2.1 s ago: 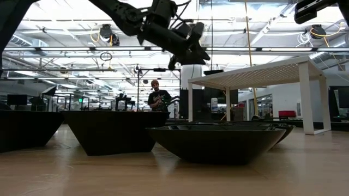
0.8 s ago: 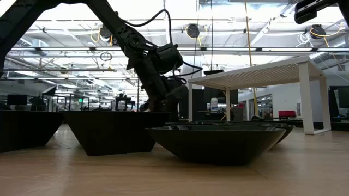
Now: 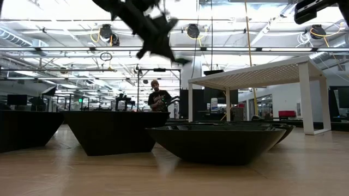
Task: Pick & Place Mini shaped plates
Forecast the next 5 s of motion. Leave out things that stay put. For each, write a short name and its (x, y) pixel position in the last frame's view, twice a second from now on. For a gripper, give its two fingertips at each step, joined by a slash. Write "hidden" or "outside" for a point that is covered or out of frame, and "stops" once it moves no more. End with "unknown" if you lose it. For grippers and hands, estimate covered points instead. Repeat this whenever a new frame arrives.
black mini square plate: (181, 61) (204, 48) (213, 57) (214, 65) (214, 72) stops
robot's left gripper: (177, 55)/(177, 55) (199, 51)/(199, 51) (206, 58)/(206, 58) (204, 60)/(206, 58) (179, 33)/(180, 32) (111, 37)/(112, 35) (98, 55)/(99, 54) (99, 51)/(100, 50) stops

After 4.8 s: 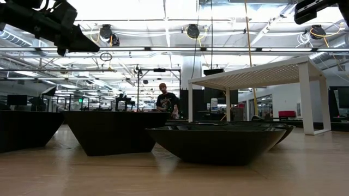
robot's left gripper: (100, 51)/(100, 50) (100, 51)/(100, 50) (100, 59)/(104, 55) (108, 53)/(111, 49) (102, 44)/(103, 40) (102, 45)/(103, 41) (88, 49)/(87, 43) (99, 55)/(97, 50) (102, 47)/(98, 37) (150, 55)/(150, 45) (185, 100)/(189, 97)

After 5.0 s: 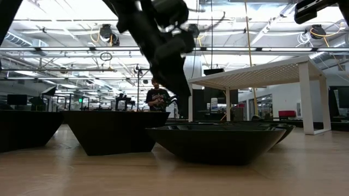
black mini square plate: hidden hidden hidden hidden hidden hidden hidden hidden (183, 69) (197, 38) (207, 47)
robot's left gripper: (185, 100)/(189, 97) (180, 123)/(183, 122) (175, 129)/(179, 129) (175, 129)/(179, 130) (175, 129)/(179, 130) (175, 129)/(178, 130) (175, 129)/(177, 129) (176, 129)/(176, 129) (175, 79)/(175, 79) (194, 28)/(194, 27) (206, 49)/(206, 49)

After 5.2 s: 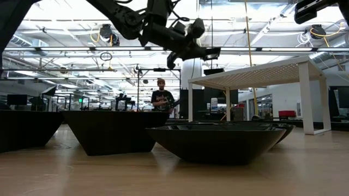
black mini square plate: (210, 53) (214, 65) (214, 68) stops
robot's left gripper: (205, 54)/(206, 53) (205, 56)/(207, 54) (201, 38)/(204, 35) (191, 64)/(194, 62) (199, 68)/(202, 67) (203, 62)/(206, 60) (212, 56)/(214, 53) (213, 61)/(216, 59) (206, 64)/(209, 63) (201, 66)/(204, 65) (192, 51)/(195, 50)

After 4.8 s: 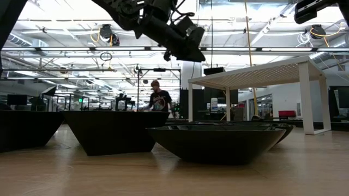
robot's left gripper: (201, 58)/(204, 57) (159, 33)/(161, 31) (109, 100)/(119, 95) (112, 116)/(122, 109) (116, 121)/(126, 115) (122, 118)/(132, 111) (132, 111)/(141, 103) (144, 108)/(151, 98) (139, 126)/(148, 119) (131, 130)/(141, 126) (140, 124)/(146, 121)

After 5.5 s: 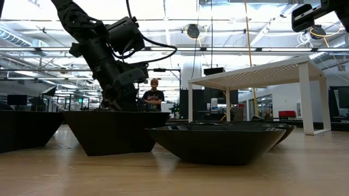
black mini curved dish: hidden hidden (152, 31) (152, 27) (152, 25) (153, 30) (154, 30) (155, 26) (173, 29) (196, 33) (220, 38)
robot's left gripper: (140, 124)/(141, 123) (150, 86)/(150, 86) (149, 26)/(149, 26) (151, 16)/(151, 16) (151, 18)/(151, 18) (152, 23)/(152, 23) (153, 21)/(153, 22) (154, 20)/(154, 20) (155, 11)/(155, 11) outside (117, 18)/(126, 22)
robot's right gripper: outside outside outside outside outside outside (165, 10)/(174, 14) (164, 21)/(172, 24) (169, 24)/(169, 25) (170, 25)/(170, 25) (228, 35)/(228, 35)

